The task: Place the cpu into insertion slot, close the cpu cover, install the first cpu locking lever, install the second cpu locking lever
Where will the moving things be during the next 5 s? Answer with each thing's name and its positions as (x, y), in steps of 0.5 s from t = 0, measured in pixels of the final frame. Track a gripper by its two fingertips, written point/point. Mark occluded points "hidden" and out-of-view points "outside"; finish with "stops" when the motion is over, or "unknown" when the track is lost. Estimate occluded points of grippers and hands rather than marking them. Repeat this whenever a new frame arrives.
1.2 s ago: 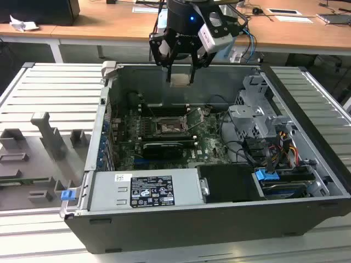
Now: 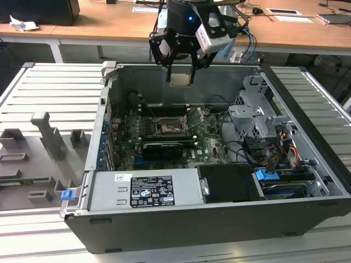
silver CPU chip: (180, 80) (180, 81) (180, 82) (180, 83) (180, 83) (180, 84) (180, 85) stops
gripper: (189, 84)/(170, 82) (190, 85)/(171, 83) (190, 86)/(171, 84) (190, 87)/(171, 84) (191, 89)/(172, 84) (191, 89)/(173, 85) (191, 90)/(173, 85) stops

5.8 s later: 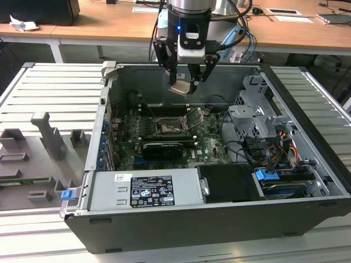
silver CPU chip: (180, 88) (180, 89) (180, 90) (180, 91) (180, 92) (180, 93) (180, 93) stops
gripper: (191, 94)/(174, 87) (191, 95)/(175, 88) (191, 96)/(176, 88) (191, 98)/(177, 89) (191, 99)/(177, 89) (190, 100)/(177, 90) (190, 101)/(178, 91) (190, 102)/(179, 92) (190, 103)/(180, 93) stops

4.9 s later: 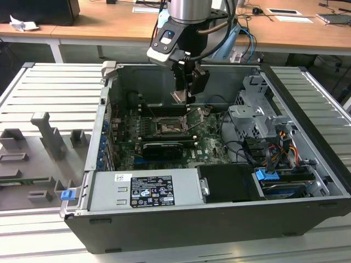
silver CPU chip: (181, 96) (181, 96) (181, 98) (180, 100) (179, 102) (179, 104) (178, 106) (177, 108) (177, 109) (177, 111) (176, 113)
gripper: (189, 105)/(181, 94) (189, 106)/(181, 94) (188, 107)/(182, 95) (187, 109)/(181, 97) (186, 111)/(181, 99) (184, 113)/(180, 101) (183, 115)/(179, 103) (183, 116)/(179, 105) (182, 118)/(179, 106) (182, 120)/(179, 108) (182, 121)/(179, 109)

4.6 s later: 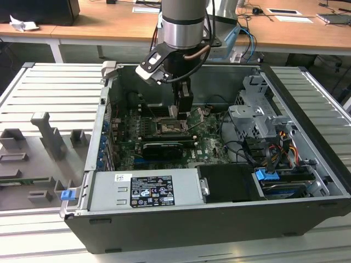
silver CPU chip: (177, 112) (176, 113) (176, 115) (176, 117) (176, 118) (175, 119) (174, 119) stops
gripper: (182, 120)/(179, 109) (182, 122)/(179, 110) (181, 124)/(178, 112) (181, 125)/(178, 114) (181, 127)/(178, 115) (180, 127)/(178, 116) (179, 128)/(176, 116) (178, 128)/(176, 116) stops

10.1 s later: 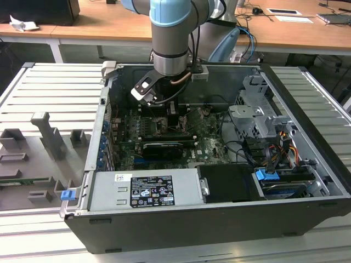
gripper: (172, 132)/(170, 121) (172, 133)/(170, 122) (172, 133)/(171, 122) (172, 133)/(171, 122) (172, 134)/(170, 121) (172, 134)/(171, 121) (172, 132)/(171, 119) (172, 128)/(171, 123) (172, 125)/(172, 125) stops

